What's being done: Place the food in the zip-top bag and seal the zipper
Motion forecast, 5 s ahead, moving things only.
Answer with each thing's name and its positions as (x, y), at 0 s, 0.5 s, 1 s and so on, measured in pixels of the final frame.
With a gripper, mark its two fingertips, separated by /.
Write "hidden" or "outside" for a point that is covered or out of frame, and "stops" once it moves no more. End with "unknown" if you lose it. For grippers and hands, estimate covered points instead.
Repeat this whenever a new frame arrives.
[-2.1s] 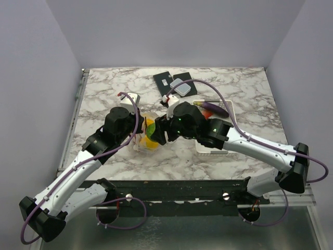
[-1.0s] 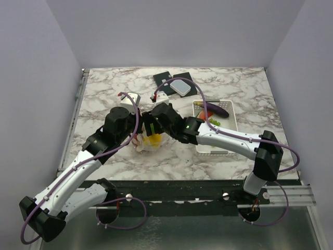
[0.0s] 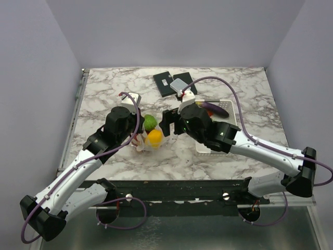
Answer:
bunch of green grapes: hidden hidden (213, 132) (213, 132) (213, 132) (213, 131) (212, 130) (212, 130) (212, 130) (207, 131) (203, 132)
white plastic basket: (215, 127) (215, 127) (216, 127) (216, 127) (216, 127) (216, 126) (215, 125) (215, 125) (215, 125) (211, 125) (208, 125)
robot's right gripper: (160, 123)/(177, 117) (185, 121)/(203, 117) (204, 118)/(222, 117) (207, 114)/(223, 112) (205, 108)/(218, 103) (202, 104)/(212, 99) (199, 107)/(209, 102) (199, 107)/(208, 102) (200, 106)/(208, 101) (203, 106)/(207, 104) (205, 96)/(209, 94)

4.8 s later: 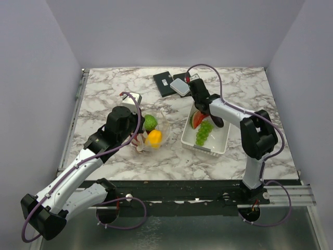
purple eggplant: (211, 115) (208, 108) (188, 111) (168, 114) (155, 121) (150, 125) (147, 131) (145, 135) (151, 137) (156, 142) (158, 145)
robot's right gripper: (204, 102)/(208, 99) (203, 90)/(208, 88) (186, 95)/(190, 94) (168, 100)/(171, 98) (152, 110)/(155, 108) (153, 111)/(157, 110) (151, 117)/(154, 116) (149, 122)/(152, 122) (154, 127)/(163, 126) (165, 129)/(175, 127) (176, 133)/(188, 130)

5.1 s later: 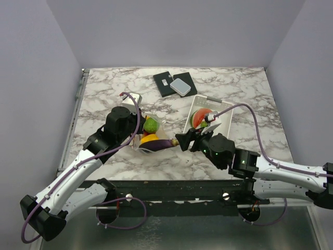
purple eggplant: (158, 145) (158, 145) (158, 145) (158, 145) (158, 145) (157, 140) (156, 133) (151, 137) (146, 143) (141, 151) (140, 152)
clear dotted zip-top bag: (149, 134) (149, 134) (149, 134) (149, 134) (149, 134) (149, 134) (149, 134) (149, 135) (147, 137) (145, 140) (145, 140)
robot's right gripper: (176, 134)/(188, 130) (175, 141)/(188, 135) (174, 143)/(185, 138) (170, 146)/(178, 142) (171, 145)/(174, 143) (172, 138)/(172, 137) (170, 132)/(171, 132) (162, 136)/(163, 135) (156, 143)/(157, 142) (150, 152)/(151, 151) (149, 151)/(154, 148)

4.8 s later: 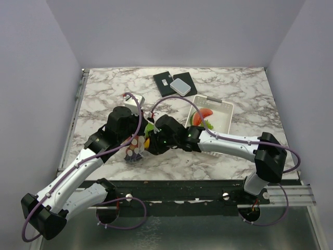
bunch of green grapes: (203, 132) (203, 132) (203, 132) (203, 132) (203, 132) (203, 132) (203, 132) (204, 131) (203, 125) (195, 120) (179, 129)
robot's right gripper: (149, 152)/(151, 151) (153, 144)/(161, 140) (172, 134)/(184, 128) (194, 125)/(210, 121) (203, 127)/(218, 125) (197, 129)/(212, 130) (198, 130)/(210, 132) (205, 130)/(205, 130) (205, 120)/(206, 120) (195, 115)/(195, 115) (176, 125)/(176, 125)

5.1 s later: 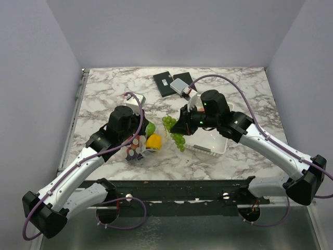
bunch of green grapes: (174, 133) (168, 135) (160, 135) (157, 131) (152, 127) (150, 129) (151, 130) (153, 132) stops
robot's right gripper: (172, 129)/(173, 129) (165, 133)/(165, 133) (157, 133)/(158, 133) (154, 129)/(154, 129) (149, 123)/(150, 123) (142, 126)/(144, 126) (147, 126)/(154, 125) (148, 126)/(155, 125) (151, 127)/(159, 126) (164, 129)/(174, 127) (167, 134)/(173, 133)

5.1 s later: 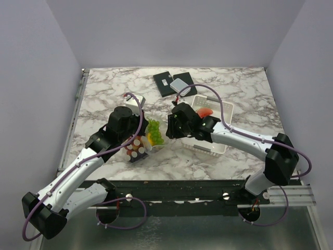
purple eggplant: (142, 153) (147, 151) (153, 148) (151, 148) stops
bunch of green grapes: (155, 132) (154, 129) (151, 125) (147, 126) stops
clear dotted zip-top bag: (146, 141) (150, 136) (154, 130) stops
yellow bell pepper: (153, 138) (156, 136) (159, 132) (158, 132) (159, 135) stops
robot's right gripper: (167, 134)/(172, 133) (166, 130)/(166, 130) (163, 109)/(163, 109) (167, 119)/(167, 119) (168, 118)/(171, 118) (176, 109)/(187, 107) (196, 111)/(208, 110) (200, 113)/(212, 115) (197, 109)/(209, 113) (196, 108)/(207, 112) (195, 111)/(205, 114)

